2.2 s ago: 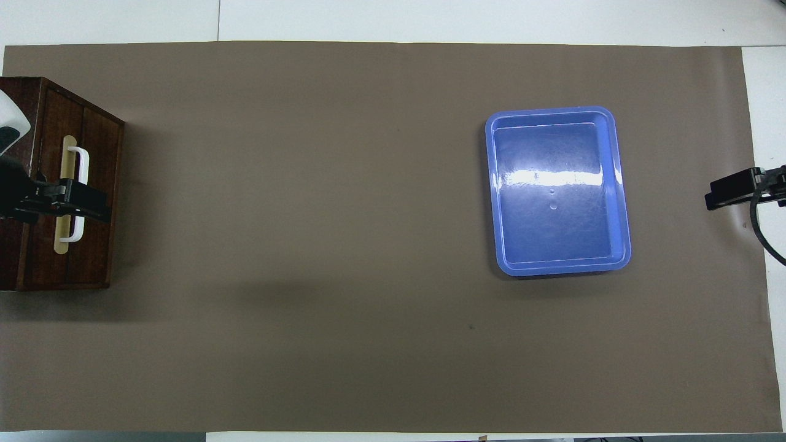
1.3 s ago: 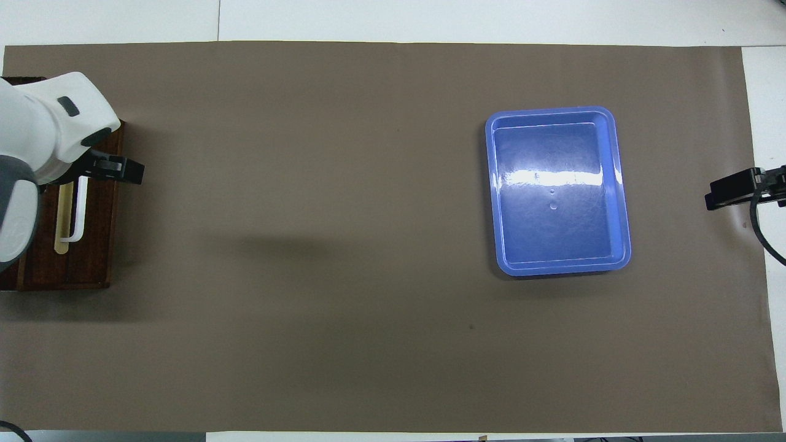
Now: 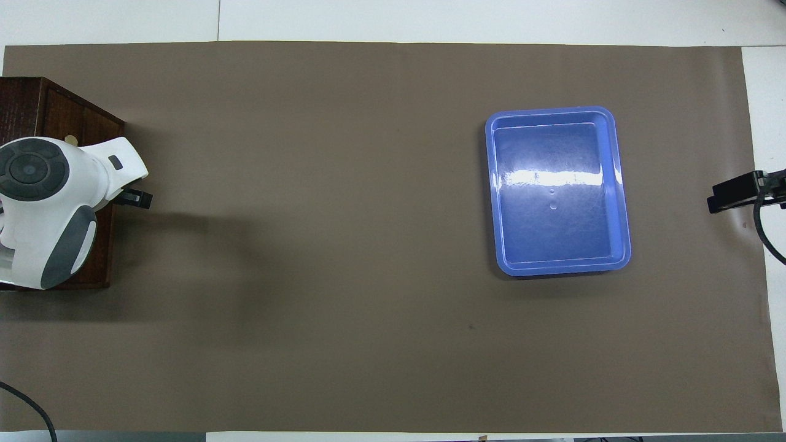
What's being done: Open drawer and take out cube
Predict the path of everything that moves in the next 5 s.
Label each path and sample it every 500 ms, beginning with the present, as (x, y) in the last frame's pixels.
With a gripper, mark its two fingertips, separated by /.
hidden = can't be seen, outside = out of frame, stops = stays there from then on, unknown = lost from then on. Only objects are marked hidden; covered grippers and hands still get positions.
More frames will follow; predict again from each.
wooden drawer with white handle: (61, 190) (91, 189) (107, 189) stops
yellow cube: hidden (122, 123) (142, 124) (150, 125) hidden (150, 125) (150, 125) (150, 125) (149, 125) (141, 127) (133, 137)
robot's left gripper: (133, 197)/(80, 185) (225, 189)/(175, 186) (247, 190)/(197, 188) (241, 178)/(190, 179) (231, 164)/(176, 167) (157, 136)/(99, 128) (152, 130)/(99, 120) (167, 129)/(116, 126) (164, 134)/(126, 132) (153, 135)/(124, 134) (132, 145)/(100, 147)
robot's right gripper: (782, 201)/(715, 205) (782, 201)/(715, 205) (782, 201)/(715, 205) (782, 201)/(715, 205) (782, 201)/(715, 205) (782, 201)/(715, 205) (781, 198)/(716, 208) (748, 216)/(692, 232) (713, 219)/(669, 248) (632, 225)/(610, 271) (560, 226)/(562, 279)

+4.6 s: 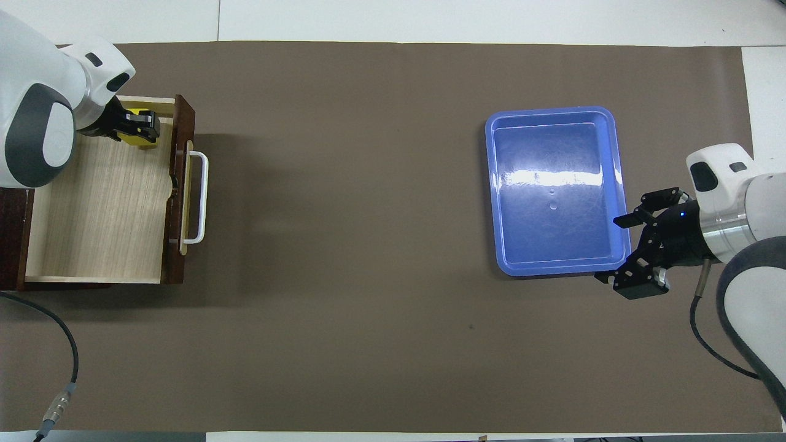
yellow cube: (139, 128) (132, 138) (163, 160) (287, 204) (320, 213) (327, 223) (330, 234) (332, 237) stops
robot's left gripper: (151, 135)/(121, 134) (131, 144)/(99, 149) (210, 156)/(182, 178) (301, 195)/(285, 226) (327, 192)/(319, 228) (334, 209)/(328, 245) (335, 213)/(332, 249) (338, 210)/(338, 247) (338, 217)/(338, 253) stops
robot's right gripper: (621, 224)/(602, 274) (552, 225)/(556, 278) (496, 225)/(508, 278) (453, 234)/(470, 288) (440, 237)/(460, 287) (414, 230)/(436, 281) (393, 233)/(412, 284) (361, 238)/(380, 295) (363, 236)/(381, 294) (360, 224)/(372, 282) (351, 222)/(360, 281)

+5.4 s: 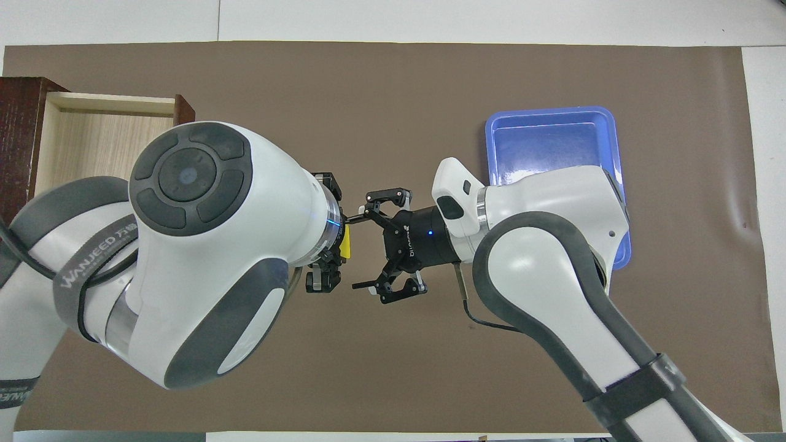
yellow cube: (335, 241) (334, 244) (334, 244) (334, 246) (333, 248) (333, 249) (333, 249) (331, 250) (332, 250) (373, 229) (456, 205)
robot's left gripper: (337, 221)/(337, 257) (337, 222)/(337, 258) (337, 223)/(337, 258) (337, 223)/(337, 258) (337, 227)/(337, 262) (336, 227)/(336, 263) (335, 227)/(335, 263) (333, 216)/(333, 269) (296, 196)/(296, 259) (209, 159)/(214, 213) (186, 155)/(192, 204)
robot's right gripper: (344, 225)/(352, 284) (334, 227)/(340, 286) (334, 228)/(340, 287) (334, 228)/(339, 287) (335, 231)/(338, 275) (334, 233)/(336, 267) (333, 232)/(335, 267) (330, 235)/(332, 270) (334, 228)/(336, 263) (381, 215)/(384, 249) (470, 190)/(472, 221)

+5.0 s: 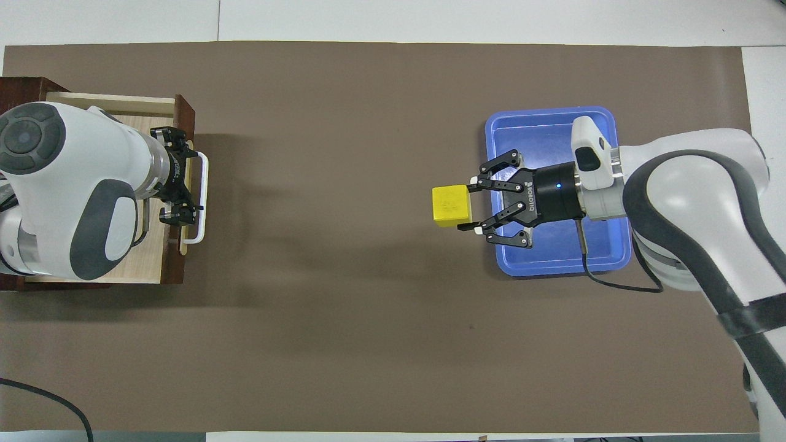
wooden drawer with white handle: (111, 190) (106, 186) (80, 184) (61, 190) stops
yellow cube: (452, 205) (517, 208) (544, 214) (549, 210) stops
robot's left gripper: (188, 155)/(194, 204) (179, 151)/(181, 201) (139, 144)/(140, 195) (54, 148)/(53, 199) (73, 137)/(56, 192) (90, 189)/(27, 223) (91, 216)/(23, 234) (109, 221)/(43, 231) (122, 226)/(57, 232) (107, 224)/(39, 231) (104, 224)/(36, 231)
robot's right gripper: (464, 191)/(466, 223) (528, 195)/(528, 224) (546, 205)/(547, 231) (550, 198)/(551, 223) (550, 195)/(551, 220) (557, 185)/(559, 224) (560, 180)/(561, 224) (574, 173)/(576, 219) (614, 162)/(615, 213) (673, 148)/(657, 201) (718, 153)/(685, 204)

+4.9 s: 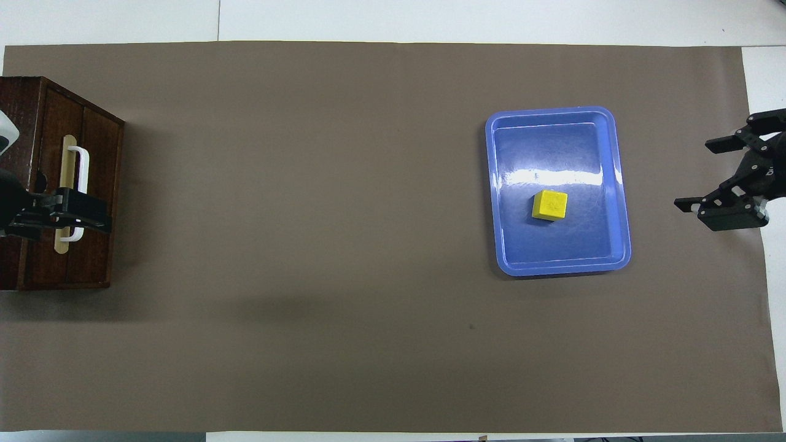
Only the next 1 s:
robot's right gripper: (710, 148)/(680, 202) (762, 185)/(712, 220) outside/(718, 239)

